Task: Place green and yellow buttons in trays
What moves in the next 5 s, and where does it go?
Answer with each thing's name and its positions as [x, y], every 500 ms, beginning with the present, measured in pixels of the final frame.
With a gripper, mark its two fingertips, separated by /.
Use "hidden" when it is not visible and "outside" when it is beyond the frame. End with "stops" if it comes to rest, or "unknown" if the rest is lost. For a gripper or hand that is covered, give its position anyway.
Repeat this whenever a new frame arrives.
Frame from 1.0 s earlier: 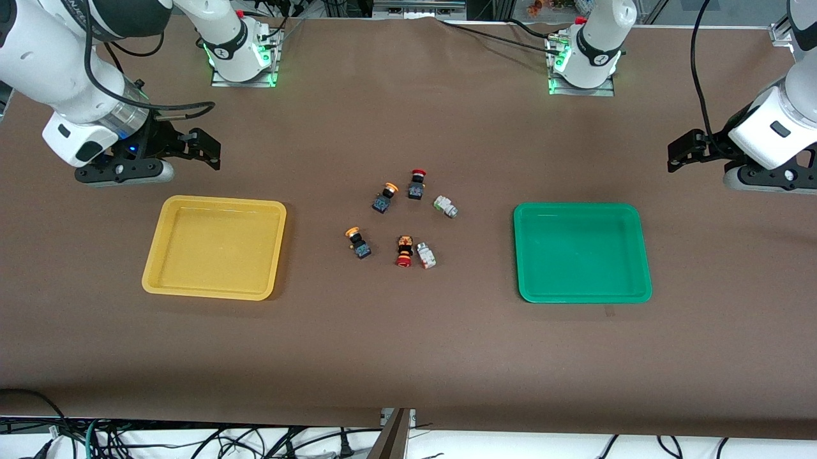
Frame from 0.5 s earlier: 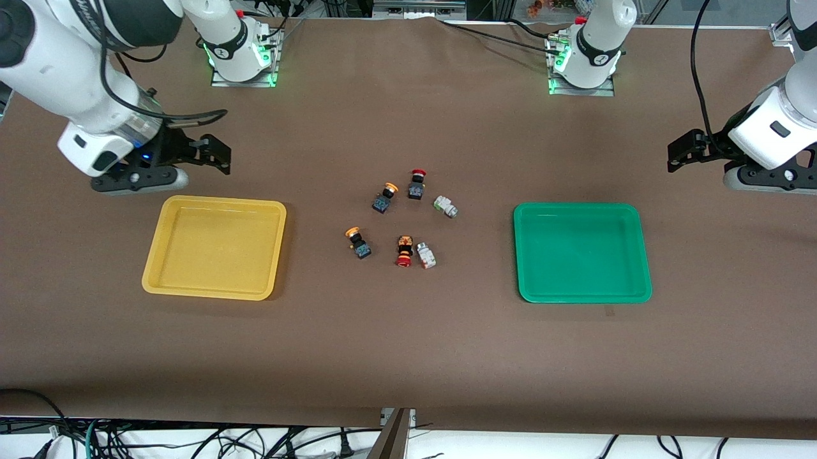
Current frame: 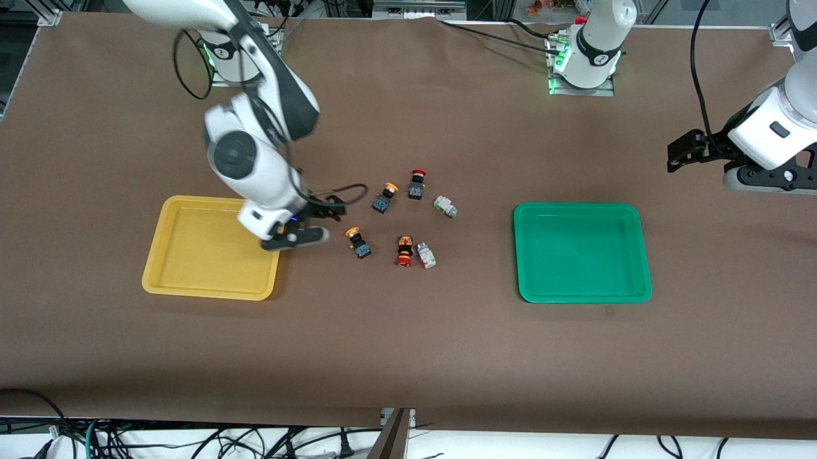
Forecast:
black button with yellow cap: [359, 242] [359, 242] [359, 242] hidden hidden hidden [229, 244] stops
robot's left gripper: [670, 168]/[723, 171] [670, 168]/[723, 171] [666, 170]/[719, 173] [634, 185]/[681, 190] [533, 232]/[572, 227] [455, 225]/[486, 208] [429, 210]/[454, 191] [434, 213]/[446, 203] [456, 217]/[465, 210] [526, 242]/[538, 237] [536, 257]/[554, 252]
robot's right gripper: [298, 225]/[335, 218] [341, 253]/[373, 245] [351, 254]/[371, 249] [279, 263]/[294, 257] [221, 256]/[237, 249] [243, 241]/[274, 235] [331, 200]/[360, 206] [362, 188]/[389, 197] [371, 193]/[394, 202] stops

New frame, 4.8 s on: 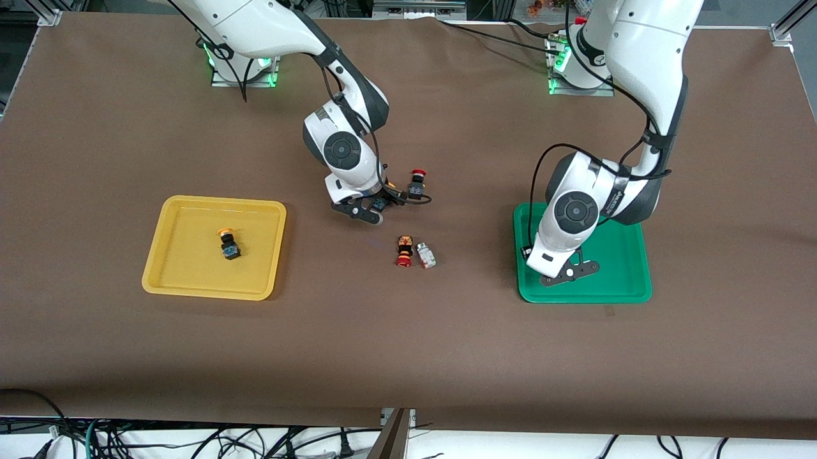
black button with yellow cap: [384, 198] [384, 198] [372, 200] [316, 217] [249, 242] [253, 239] stops
white button with orange marking: [425, 255] [425, 255] [425, 255] [425, 255] hidden hidden hidden hidden [578, 251] [590, 252] [605, 253]
robot's left gripper: [539, 255]/[551, 251] [524, 266]/[557, 258] [461, 273]/[498, 270] [427, 264]/[460, 259] [423, 257]/[451, 253] [418, 261]/[446, 256] [417, 261]/[447, 255] [430, 262]/[441, 260] [521, 260]/[535, 261] [611, 259]/[626, 262] [607, 235]/[640, 241]
robot's right gripper: [371, 193]/[396, 202] [369, 193]/[395, 202] [376, 197]/[389, 201] [299, 223]/[314, 223] [245, 234]/[260, 231] [233, 235]/[266, 231] [225, 213]/[265, 208] [193, 184]/[237, 177] [179, 186]/[224, 180] [170, 188]/[216, 182] [157, 193]/[203, 189]

